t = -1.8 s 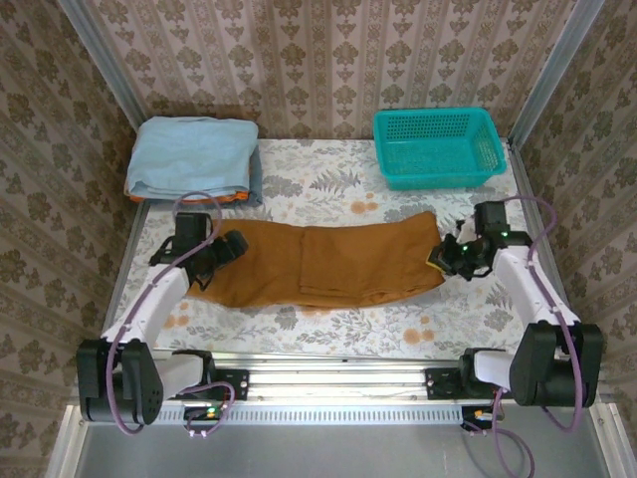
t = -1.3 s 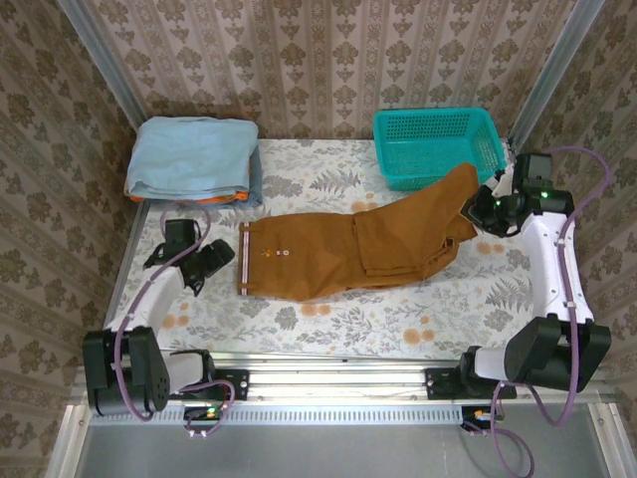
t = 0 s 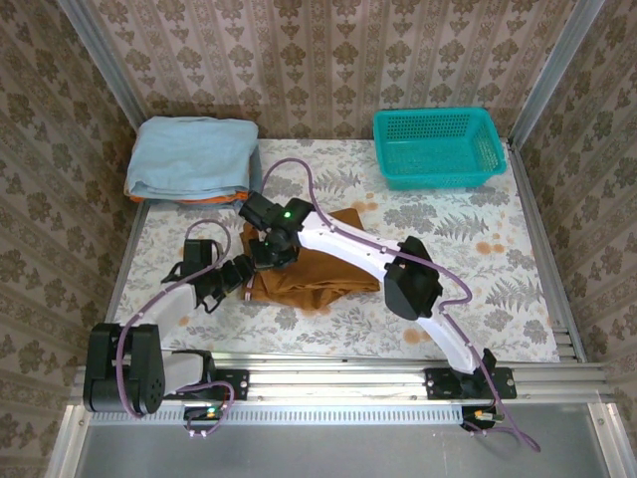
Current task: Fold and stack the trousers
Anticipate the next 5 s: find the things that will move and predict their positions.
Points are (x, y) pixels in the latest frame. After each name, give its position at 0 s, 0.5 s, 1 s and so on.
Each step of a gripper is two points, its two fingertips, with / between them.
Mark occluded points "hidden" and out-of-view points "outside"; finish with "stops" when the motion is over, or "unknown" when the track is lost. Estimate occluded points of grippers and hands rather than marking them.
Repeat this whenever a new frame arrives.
robot's left gripper: (233, 283)/(252, 268) (198, 284)/(221, 261) (225, 250)/(250, 235) (262, 258)/(284, 248) (258, 257)/(276, 246) (253, 247)/(277, 238) (259, 281)/(280, 270) (252, 256)/(276, 246) (246, 288)/(269, 275) (225, 282)/(254, 269) (242, 281)/(260, 272)
robot's right gripper: (262, 267)/(263, 267) (241, 266)/(258, 269) (297, 221)/(298, 221) (322, 274)/(322, 274) (324, 281)/(324, 281) (322, 268)/(323, 269) (322, 299)/(322, 299) (326, 229)/(326, 229) (333, 235)/(335, 236) (345, 235)/(364, 237) (352, 268)/(369, 270)

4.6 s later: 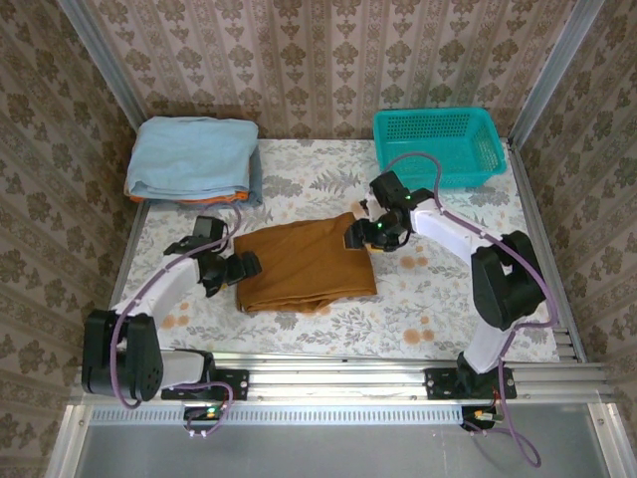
brown trousers: (306, 266) (307, 263) (308, 261) (309, 258) (307, 260) (305, 262) (303, 258) (300, 246) (298, 234) (258, 183) (226, 141)
robot's left gripper: (227, 283)/(255, 271) (246, 279)/(258, 273) (249, 266)/(250, 265) (236, 277)/(259, 267) (245, 279)/(262, 272) (229, 284)/(258, 273) (237, 284)/(257, 275) (253, 274)/(255, 273) (244, 239)/(247, 238) (207, 182)/(210, 181) (172, 144)/(174, 143)
robot's right gripper: (349, 246)/(369, 248) (352, 268)/(366, 270) (355, 264)/(357, 264) (357, 261)/(364, 263) (359, 265)/(373, 269) (350, 270)/(363, 274) (349, 274)/(362, 277) (352, 276)/(353, 276) (347, 245)/(349, 246) (310, 191)/(311, 191) (272, 152)/(274, 152)

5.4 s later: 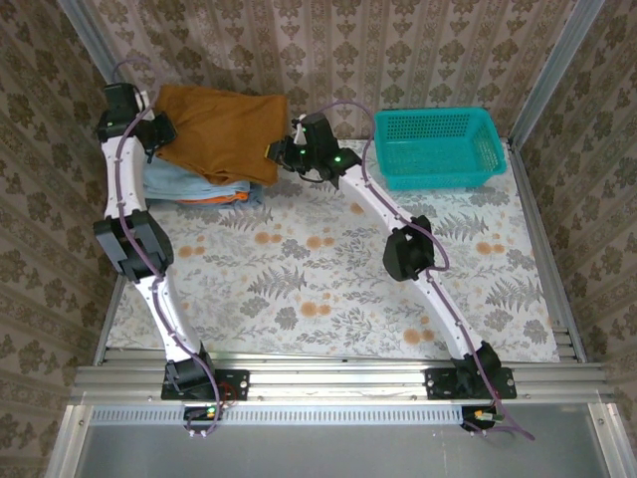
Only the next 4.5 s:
brown trousers: (221, 133) (196, 134) (196, 136) (196, 137) (196, 139) stops
robot's left gripper: (168, 132)/(170, 131) (143, 136)/(145, 135) (140, 135)/(142, 134) (115, 137)/(143, 119) (206, 94)/(237, 88) (222, 152)/(243, 141) (157, 158)/(197, 146) (176, 249)/(212, 241) (189, 234)/(224, 232) (186, 225)/(222, 222)
robot's right gripper: (269, 153)/(272, 155) (277, 141)/(290, 152) (281, 162)/(294, 172) (288, 154)/(304, 163) (320, 169)/(337, 177) (355, 178)/(371, 187) (377, 187)/(409, 186) (429, 246)/(466, 244) (435, 231)/(470, 233) (425, 215)/(460, 215)

